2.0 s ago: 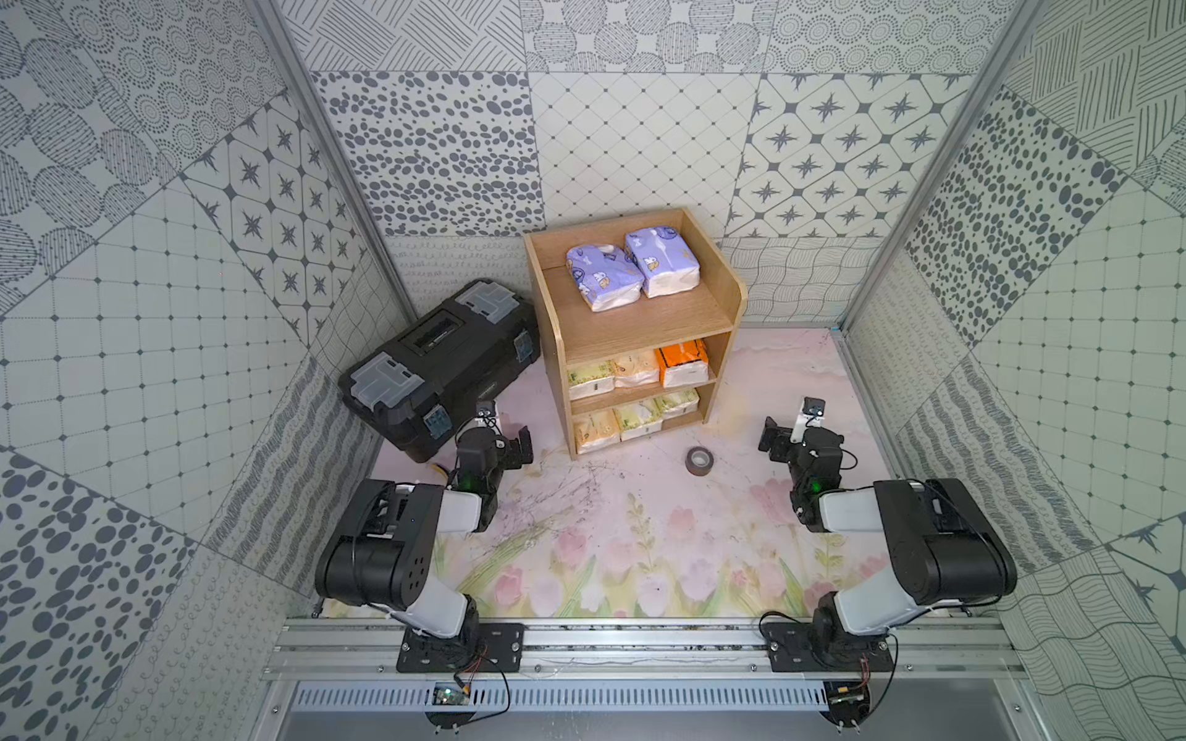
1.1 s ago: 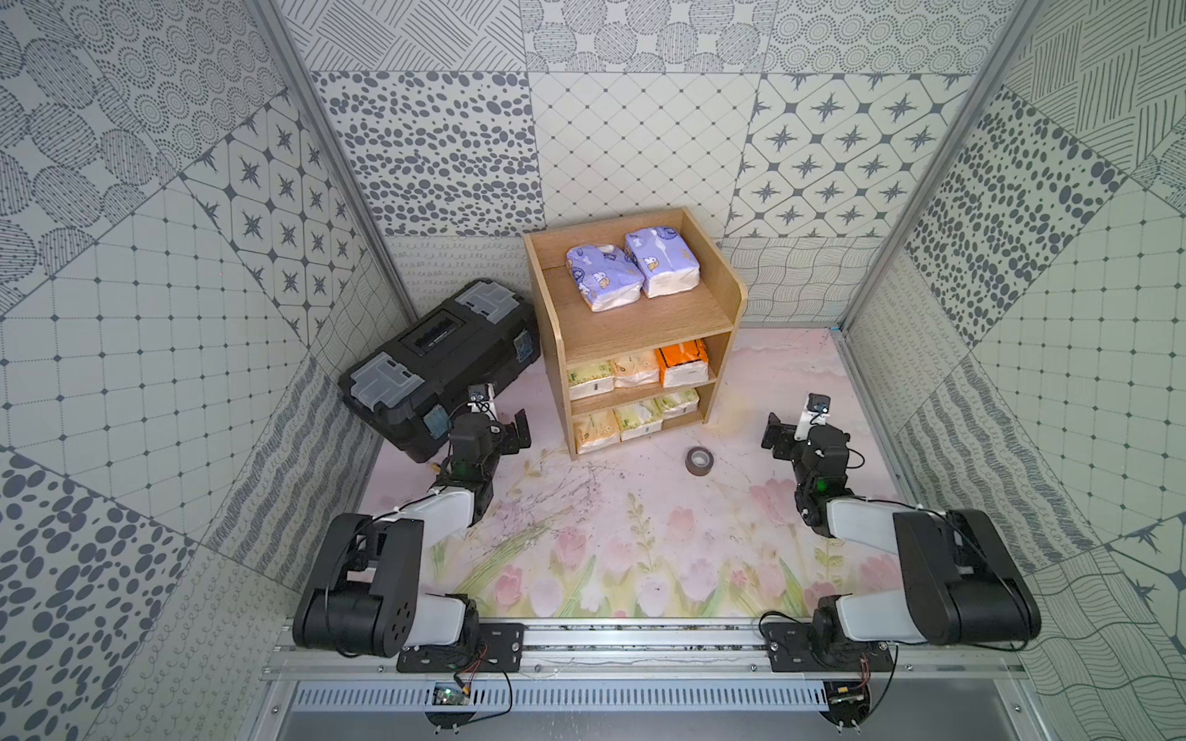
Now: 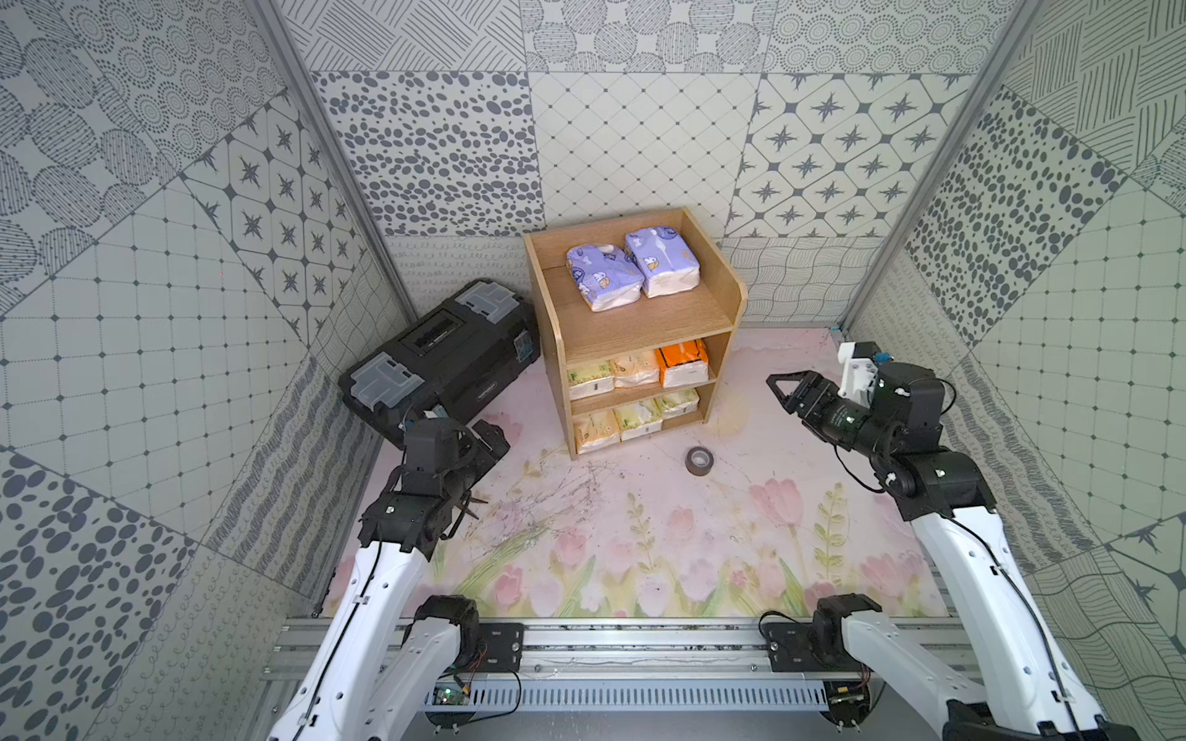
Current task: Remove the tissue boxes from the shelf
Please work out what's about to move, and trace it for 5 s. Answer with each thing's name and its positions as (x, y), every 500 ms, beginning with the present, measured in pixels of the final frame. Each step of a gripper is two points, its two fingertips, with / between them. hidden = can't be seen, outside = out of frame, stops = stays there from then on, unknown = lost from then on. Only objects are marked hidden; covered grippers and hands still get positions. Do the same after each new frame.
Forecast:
purple tissue pack: (604, 276) (604, 276) (604, 276) (604, 276) (599, 276) (607, 288) (637, 322) (637, 335) (636, 345) (631, 345) (628, 361)
robot's left gripper: (467, 459)/(498, 426) (478, 472)/(506, 437) (479, 481)/(503, 443) (476, 479)/(498, 438) (466, 472)/(481, 430) (476, 455)/(480, 411) (540, 430)/(545, 390) (610, 407)/(619, 372) (628, 379)/(633, 357) (628, 365)/(629, 360) (621, 384)/(621, 381)
robot's right gripper: (768, 379)/(789, 398) (703, 346)/(719, 359) (651, 292)/(666, 307) (626, 277)/(641, 293) (622, 281)/(626, 286) (631, 292)/(632, 293) (663, 324)/(664, 325) (670, 349)/(671, 350) (666, 356)/(667, 357) (664, 354)/(672, 365) (675, 364)/(702, 384)

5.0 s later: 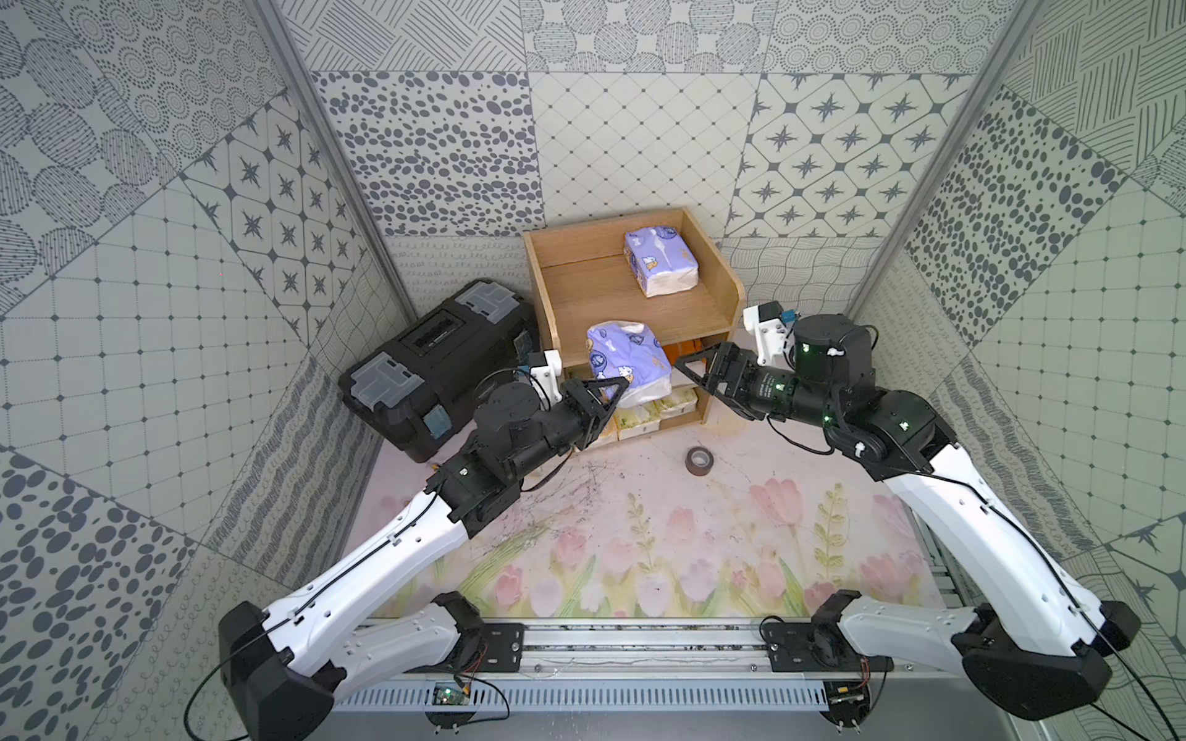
purple tissue pack: (628, 361) (634, 400) (617, 451) (595, 505) (566, 549) (527, 554) (537, 554) stops
robot's left gripper: (621, 384)/(621, 381) (621, 427)/(622, 425) (614, 443)/(616, 438) (554, 477)/(565, 454) (507, 498)/(535, 472) (499, 507)/(527, 481) (505, 511)/(535, 485) (532, 506)/(560, 484) (535, 499)/(559, 476) (525, 486)/(549, 465) (525, 482)/(549, 463)
robot's right gripper: (675, 364)/(702, 384) (649, 405)/(664, 424) (645, 414)/(647, 418) (632, 470)/(636, 472) (574, 548)/(580, 547) (533, 548)/(540, 549) (556, 540)/(586, 540) (646, 479)/(671, 479) (671, 368)/(695, 375) (645, 292)/(676, 292) (617, 287)/(649, 267)

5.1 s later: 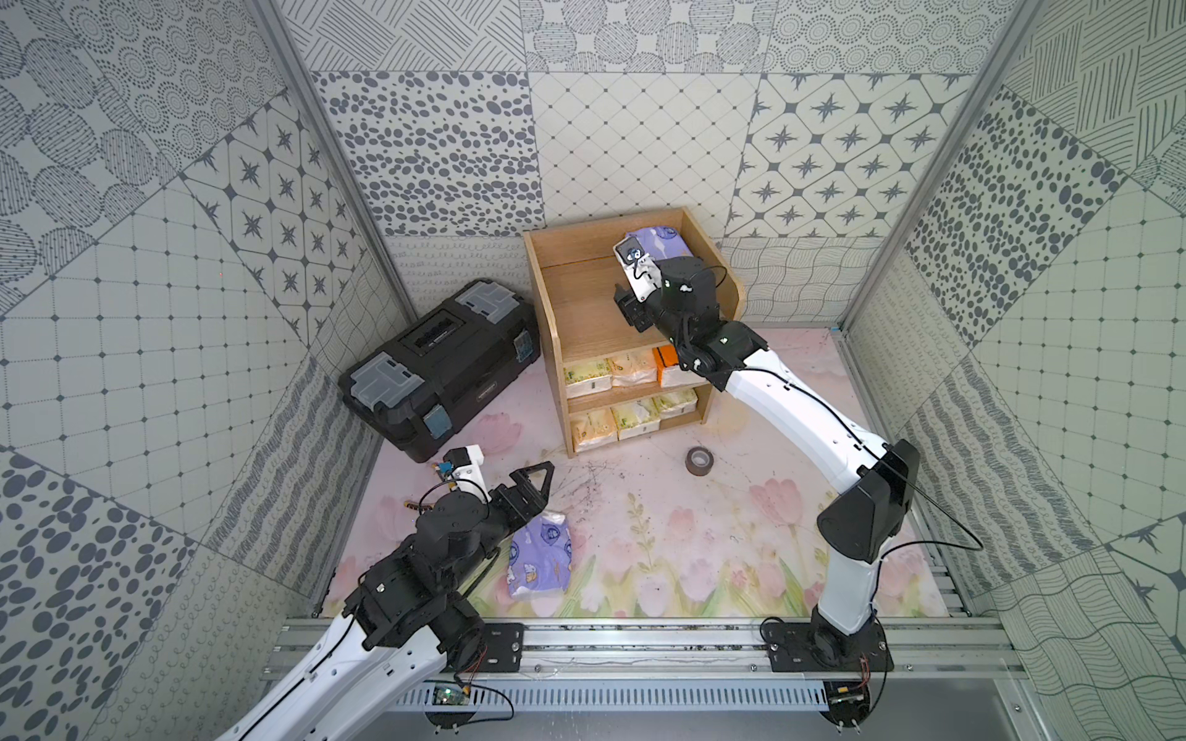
purple tissue pack: (662, 261) (662, 261) (663, 259) (651, 274) (634, 305) (637, 325) (633, 340) (640, 343) (643, 381) (649, 437) (653, 460)
robot's left gripper: (525, 482)/(549, 463) (524, 482)/(549, 463) (524, 481)/(549, 462) (535, 466)/(556, 449) (573, 407)/(590, 388) (606, 369)/(621, 340) (628, 354)/(639, 327) (635, 351)/(640, 339) (629, 387)/(634, 379) (636, 446)/(641, 442) (638, 465)/(640, 463)
robot's right gripper: (619, 284)/(650, 263) (646, 269)/(668, 254) (652, 270)/(663, 263) (636, 280)/(639, 278) (646, 310)/(649, 308) (644, 337)/(647, 334) (643, 355)/(646, 352) (640, 374)/(651, 358) (696, 399)/(732, 376) (682, 442)/(701, 445) (668, 447)/(673, 453)

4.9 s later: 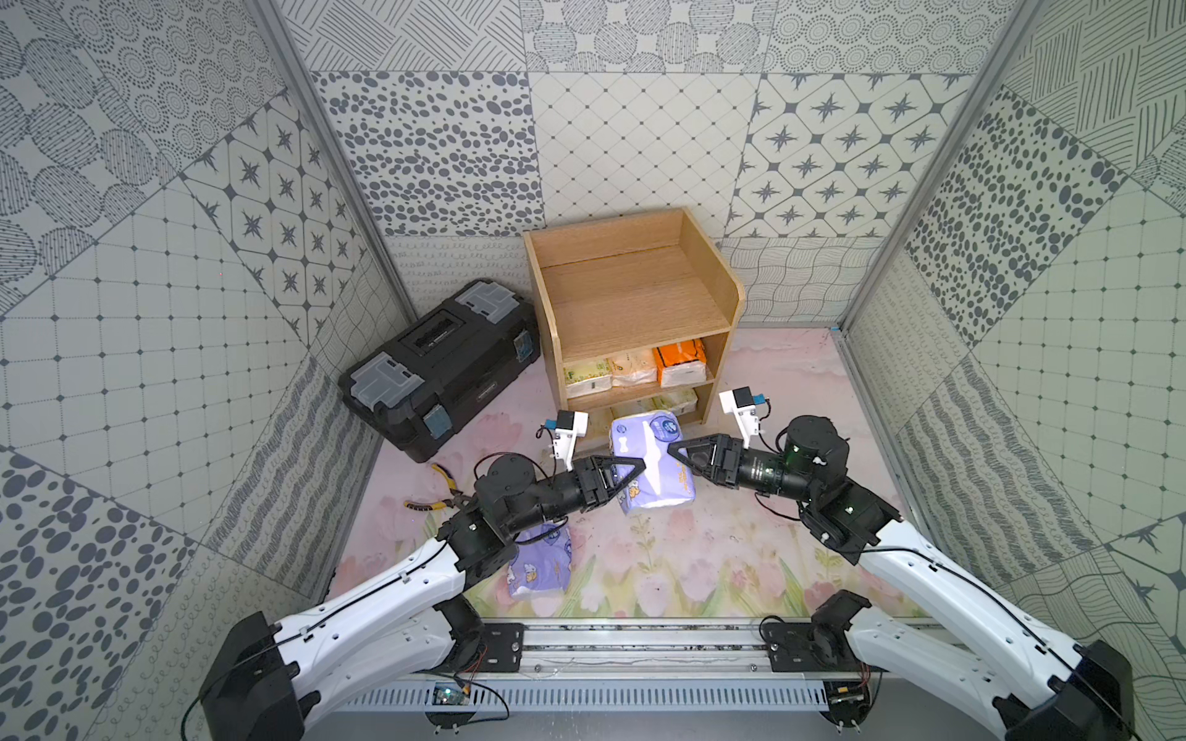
purple tissue pack: (539, 554) (539, 554) (539, 554) (539, 554) (534, 556) (510, 556) stops
purple tissue pack: (652, 459) (656, 471) (660, 496) (632, 541) (595, 545) (569, 548) stops
robot's left gripper: (637, 463)/(640, 462) (640, 467)/(643, 465) (593, 473)/(605, 463) (543, 504)/(561, 483) (529, 513)/(549, 489) (525, 514)/(545, 490) (528, 511)/(547, 489) (546, 493)/(564, 476) (563, 480)/(580, 465) stops
robot's right gripper: (669, 449)/(677, 455) (666, 451)/(667, 453) (669, 487)/(673, 489) (638, 529)/(646, 531) (603, 534)/(611, 536) (576, 539)/(597, 544) (627, 483)/(651, 489) (696, 410)/(715, 427) (697, 369)/(711, 388) (697, 360)/(707, 377) (696, 363)/(699, 368)

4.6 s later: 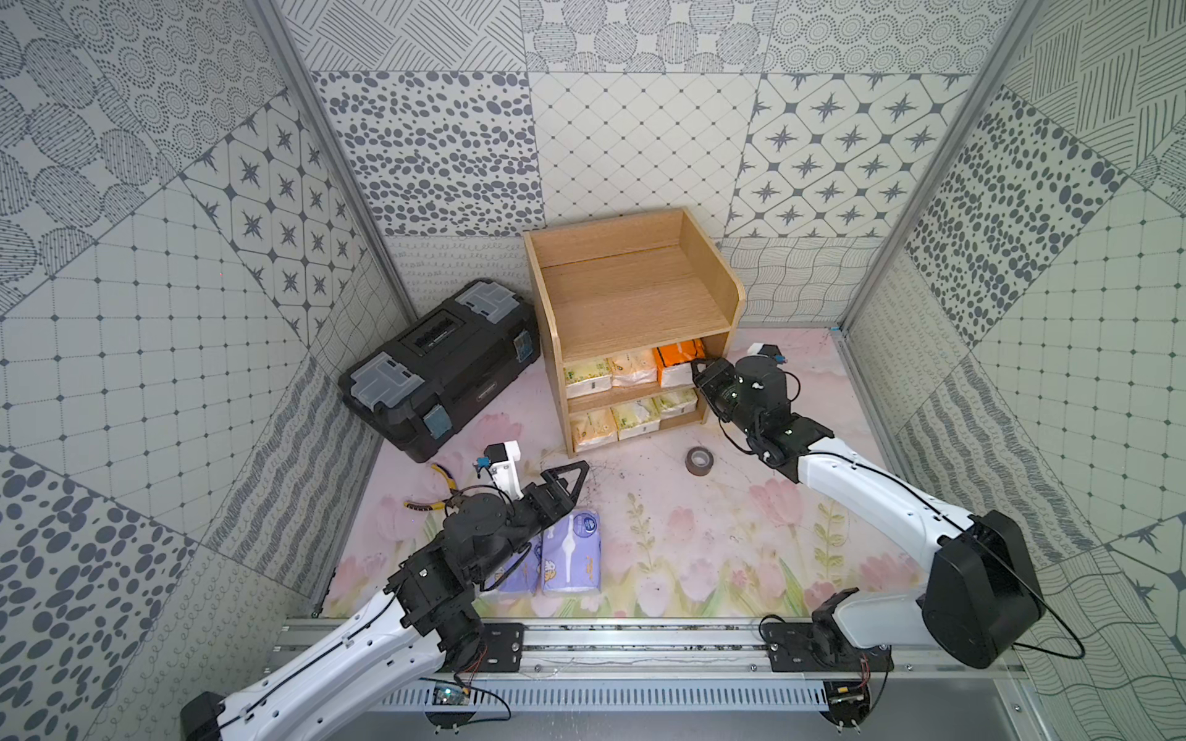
bright orange tissue pack: (680, 358) (685, 361) (690, 367) (693, 380) (697, 389) (709, 397) (721, 413) (713, 450) (712, 463) (704, 479) (673, 523)
robot's left gripper: (566, 475)/(583, 462) (572, 472)/(589, 459) (614, 449)/(636, 435) (659, 418)/(681, 396) (675, 408)/(688, 386) (690, 400)/(696, 388) (707, 415)/(714, 407) (697, 454)/(704, 449) (693, 471)/(698, 466) (676, 479)/(688, 468) (595, 489)/(613, 471)
robot's right gripper: (695, 360)/(705, 377) (698, 364)/(699, 365) (713, 375)/(714, 376) (716, 397)/(717, 398) (718, 409)/(718, 410) (732, 414)/(736, 425) (757, 435)/(777, 450) (736, 457)/(759, 472) (716, 465)/(722, 475) (715, 469)/(717, 472) (684, 512)/(690, 514)

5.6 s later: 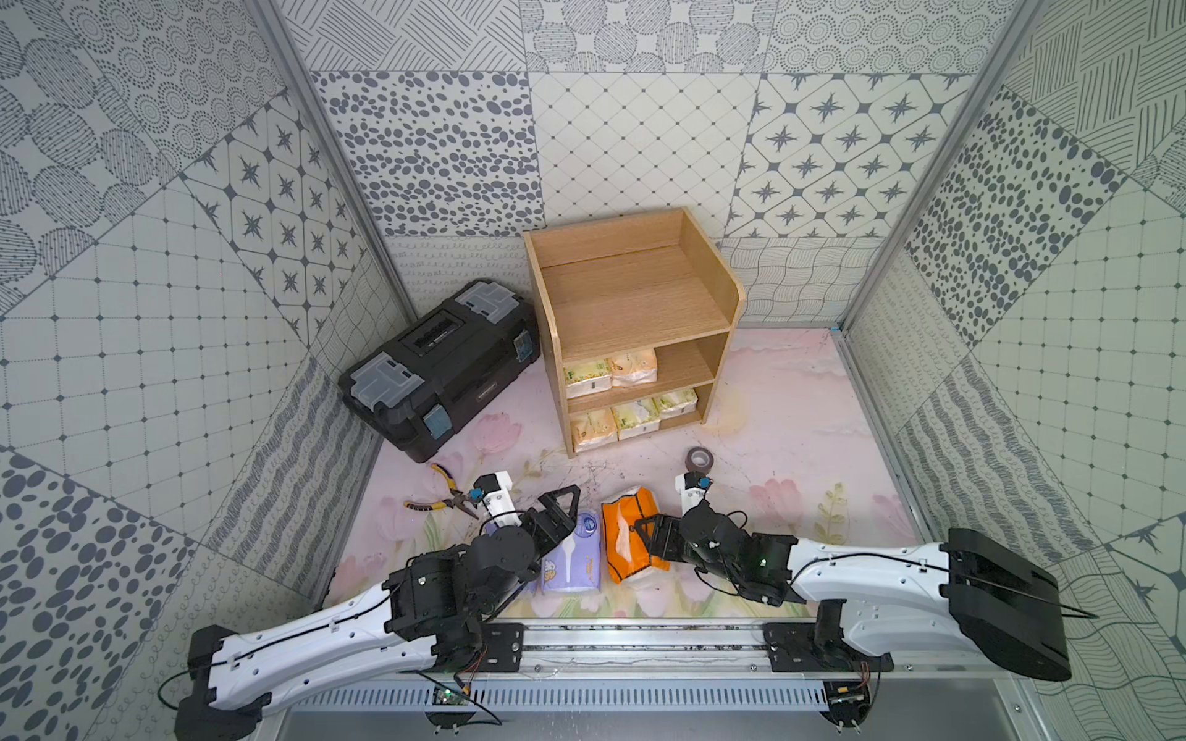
pale peach tissue pack: (632, 365) (632, 365) (632, 365) (632, 365) (632, 365) (632, 365) (632, 365) (632, 365) (645, 367) (658, 378) (662, 382)
robot's left gripper: (555, 508)/(578, 487) (553, 511)/(577, 490) (560, 511)/(585, 489) (560, 509)/(585, 487) (558, 512)/(581, 491) (564, 511)/(589, 492) (566, 508)/(590, 490) (567, 508)/(591, 491) (570, 507)/(594, 490) (603, 473)/(623, 452) (649, 427)/(666, 405)
robot's right gripper: (636, 524)/(659, 528) (659, 505)/(689, 510) (635, 530)/(654, 533) (616, 531)/(638, 536) (657, 438)/(675, 445) (657, 386)/(672, 397) (654, 369)/(663, 378) (655, 370)/(656, 371) (673, 369)/(673, 370) (689, 389)/(689, 390) (693, 397)/(694, 398)

